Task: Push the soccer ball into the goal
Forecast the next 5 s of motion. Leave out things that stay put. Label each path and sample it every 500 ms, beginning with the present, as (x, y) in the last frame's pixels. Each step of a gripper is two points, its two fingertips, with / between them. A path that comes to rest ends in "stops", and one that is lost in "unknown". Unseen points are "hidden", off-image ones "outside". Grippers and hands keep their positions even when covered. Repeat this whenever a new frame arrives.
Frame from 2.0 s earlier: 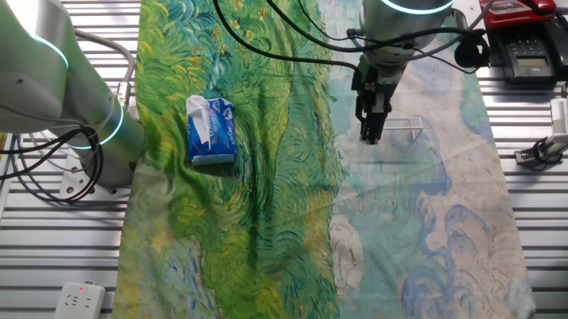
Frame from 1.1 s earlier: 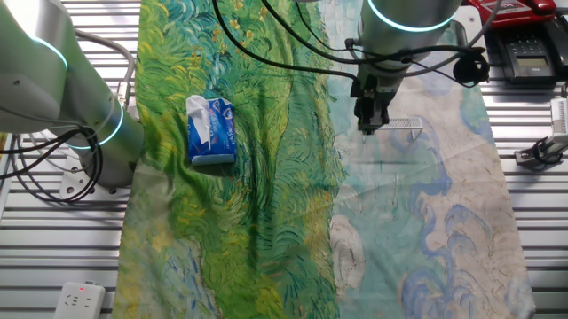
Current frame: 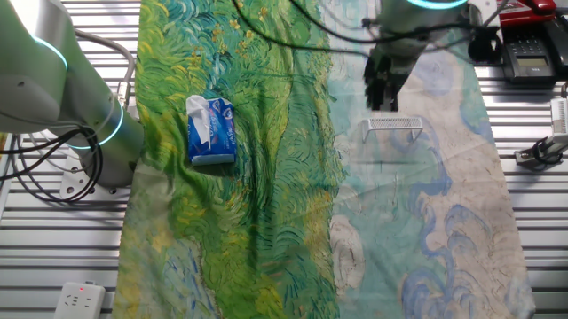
gripper: (372, 106)/(372, 106) (380, 99)/(380, 99) (394, 103)/(394, 103) (412, 122)/(412, 122) (391, 128)/(391, 128) (385, 100)/(385, 100) (385, 89)/(385, 89) stops

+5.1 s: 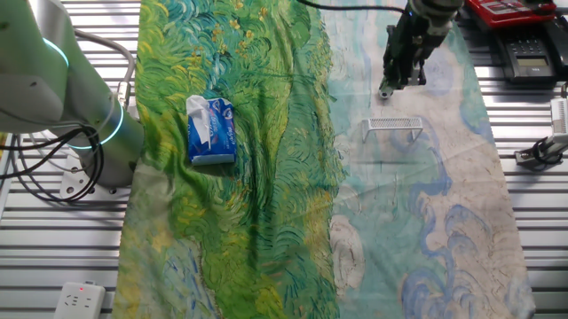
gripper: (385, 90)/(385, 90) (384, 89)/(384, 89) (384, 87)/(384, 87) (383, 69)/(383, 69) (386, 59)/(386, 59) (383, 70)/(383, 70) (387, 74)/(387, 74) stops

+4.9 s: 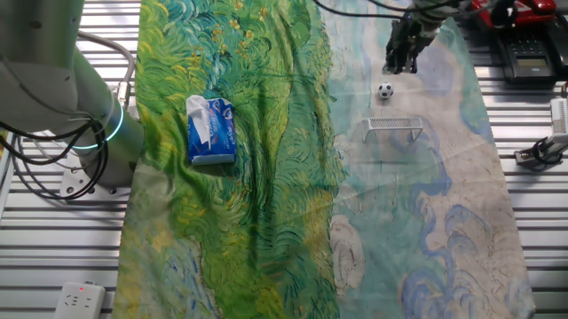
small black and white soccer ball: (385, 90) (385, 90) (385, 90) (385, 90) (393, 92) (402, 91) (415, 90) (417, 90) (417, 90) (436, 91) (439, 90)
gripper: (386, 75)/(386, 75) (384, 79)/(384, 79) (378, 85)/(378, 85) (368, 87)/(368, 87) (379, 90)/(379, 90) (401, 85)/(401, 85) (385, 86)/(385, 86) (385, 93)/(385, 93) (408, 93)/(408, 93) (426, 83)/(426, 83) (431, 65)/(431, 65)

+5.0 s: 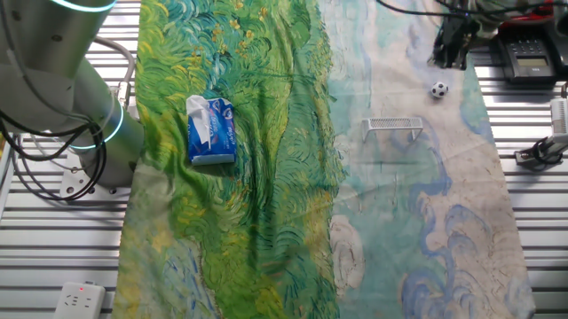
small black and white soccer ball: (439, 90) (439, 90) (439, 90) (443, 99) (450, 116) (452, 122) stops
gripper: (429, 67)/(429, 67) (432, 63)/(432, 63) (435, 73)/(435, 73) (433, 83)/(433, 83) (425, 107)/(425, 107) (427, 108)/(427, 108) (439, 101)/(439, 101) (441, 104)/(441, 104) (448, 102)/(448, 102) (451, 102)/(451, 102) (451, 93)/(451, 93)

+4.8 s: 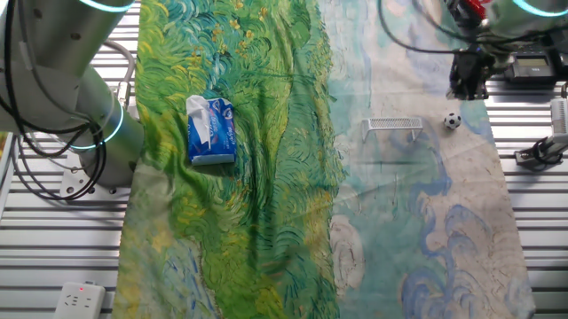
gripper: (450, 97)/(450, 97) (447, 84)/(447, 84) (449, 83)/(449, 83) (449, 83)/(449, 83) (450, 83)/(450, 83) (455, 89)/(455, 89) (452, 96)/(452, 96) (454, 99)/(454, 99) (452, 101)/(452, 101) (449, 104)/(449, 104) (433, 115)/(433, 115)

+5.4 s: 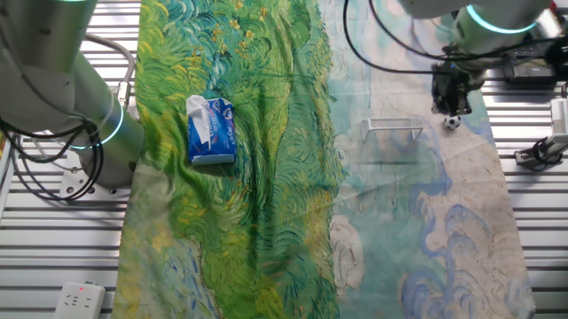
gripper: (436, 112)/(436, 112) (436, 106)/(436, 106) (435, 105)/(435, 105) (434, 106)/(434, 106) (436, 105)/(436, 105) (434, 106)/(434, 106) (435, 106)/(435, 106) (435, 105)/(435, 105) (437, 110)/(437, 110) (442, 114)/(442, 114) (453, 111)/(453, 111)

